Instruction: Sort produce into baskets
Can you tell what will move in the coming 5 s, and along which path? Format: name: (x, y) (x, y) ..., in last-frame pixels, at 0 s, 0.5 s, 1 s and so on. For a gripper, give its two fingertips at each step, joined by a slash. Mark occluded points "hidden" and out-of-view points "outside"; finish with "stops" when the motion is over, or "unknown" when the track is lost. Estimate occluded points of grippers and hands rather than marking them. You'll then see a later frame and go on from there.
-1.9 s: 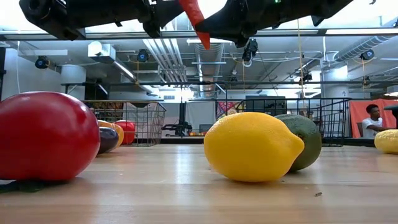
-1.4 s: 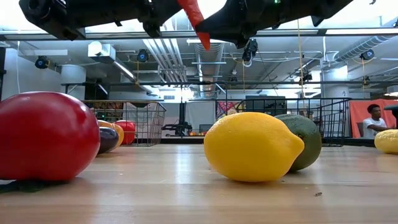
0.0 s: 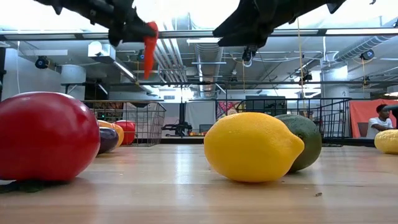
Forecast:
orange carrot: (150, 47) (126, 70) (114, 91) (112, 102) (113, 110) (119, 113) (128, 114) (127, 114) stops
robot's left gripper: (152, 42)/(155, 38) (134, 68)/(136, 68) (123, 92)/(121, 93) (118, 106)/(115, 106) (119, 112)/(117, 113) (128, 115)/(125, 115) (136, 116)/(134, 116) (135, 116)/(132, 116) (131, 117)/(129, 116) stops
robot's right gripper: (214, 36)/(218, 45) (213, 43)/(218, 51) (216, 49)/(221, 57) (216, 49)/(221, 57) stops

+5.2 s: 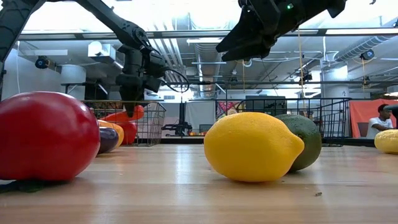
orange carrot: (125, 115) (127, 131) (126, 137) stops
robot's left gripper: (132, 119)/(130, 117) (131, 119)/(130, 117) (132, 116)/(130, 114) (143, 88)/(145, 85) (143, 70)/(144, 66) (145, 60)/(146, 55) (151, 54)/(153, 47) (182, 37)/(182, 26) (215, 31)/(215, 31) (242, 32)/(242, 32) (253, 24)/(253, 24)
robot's right gripper: (217, 51)/(222, 60) (217, 51)/(222, 60) (217, 51)/(222, 60) (216, 49)/(221, 59) (221, 56)/(228, 68) (295, 82)/(303, 90) outside outside outside outside outside

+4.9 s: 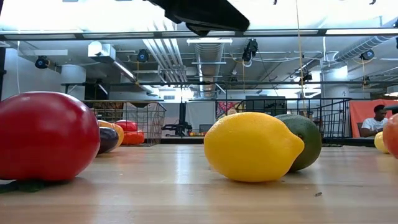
orange-red tomato: (397, 136) (397, 136) (397, 136) (397, 136) (397, 136) (396, 136) (392, 136) (391, 136) (383, 136) stops
yellow lemon: (252, 147) (252, 147) (252, 147) (252, 147) (252, 147) (252, 147) (252, 147) (252, 147) (252, 147) (232, 148) (221, 149)
robot's left gripper: (245, 25)/(245, 25) (302, 24)/(302, 24) (350, 48)/(350, 48) (360, 31)/(360, 31) (354, 39)/(354, 39) (349, 52)/(349, 52) (344, 58)/(344, 58) (345, 88)/(345, 88) (349, 105)/(349, 105) (348, 121)/(348, 121) (347, 121)/(347, 121)
robot's right gripper: outside outside outside outside outside outside outside outside (391, 96)/outside (392, 108)/outside (387, 114)/outside

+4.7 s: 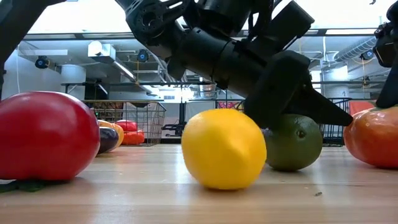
orange-red tomato: (384, 137) (383, 137) (383, 137) (366, 118) (344, 94) (312, 69) (264, 39) (260, 52) (266, 79) (272, 105) hidden
yellow lemon: (224, 149) (219, 149) (215, 149) (219, 149) (226, 148) (228, 148) (226, 148) stops
robot's left gripper: (347, 121)/(347, 121) (347, 121)/(347, 121) (339, 104)/(339, 104) (326, 85)/(326, 85) (289, 31)/(289, 31) outside outside outside outside outside outside
robot's right gripper: (389, 109)/outside (388, 115)/outside (385, 113)/outside (376, 105)/(395, 130) (361, 83)/(379, 111) (294, 42)/(309, 68) (263, 26)/(275, 46) (259, 43)/(272, 54) (261, 77)/(274, 84) (265, 104)/(279, 108) (275, 113)/(290, 115)

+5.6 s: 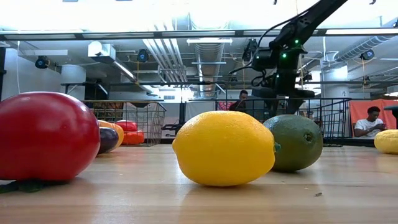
green lime: (290, 142) (290, 142) (290, 142) (290, 142) (290, 142) (290, 142) (290, 142) (290, 142) (290, 142) (289, 131) (287, 110)
robot's left gripper: outside outside outside outside outside (160, 15)/(160, 15) (155, 16)/(155, 16) (154, 18)/(154, 18) stops
robot's right gripper: (273, 121)/(287, 121) (274, 123)/(289, 123) (273, 120)/(289, 119) (262, 65)/(277, 71) (260, 19)/(273, 41) (287, 42)/(310, 66) (277, 66)/(315, 96) (270, 93)/(309, 111) (265, 100)/(303, 115) (270, 153)/(309, 155) (272, 142)/(298, 146)

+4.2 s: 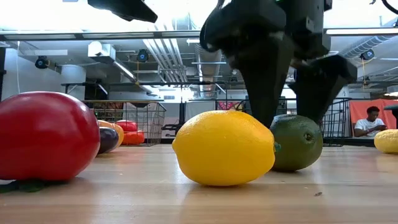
green lime: (290, 142) (288, 122) (284, 99) (248, 57) (267, 73) (296, 89) (316, 103) (318, 105) (314, 110) (308, 115) (306, 121)
robot's left gripper: (154, 18)/(154, 18) (154, 19)/(154, 19) (156, 25)/(156, 25) (158, 24)/(158, 24) (158, 23)/(158, 23) (159, 25)/(159, 25) (158, 30)/(158, 30) stops
robot's right gripper: (267, 131)/(306, 138) (272, 152)/(306, 154) (269, 100)/(292, 109) (235, 51)/(252, 61) (263, 79)/(275, 79) (291, 94)/(302, 88) (317, 111)/(327, 104) (315, 111)/(325, 103) (312, 112)/(322, 105) (302, 122)/(312, 115) (302, 123)/(312, 116)

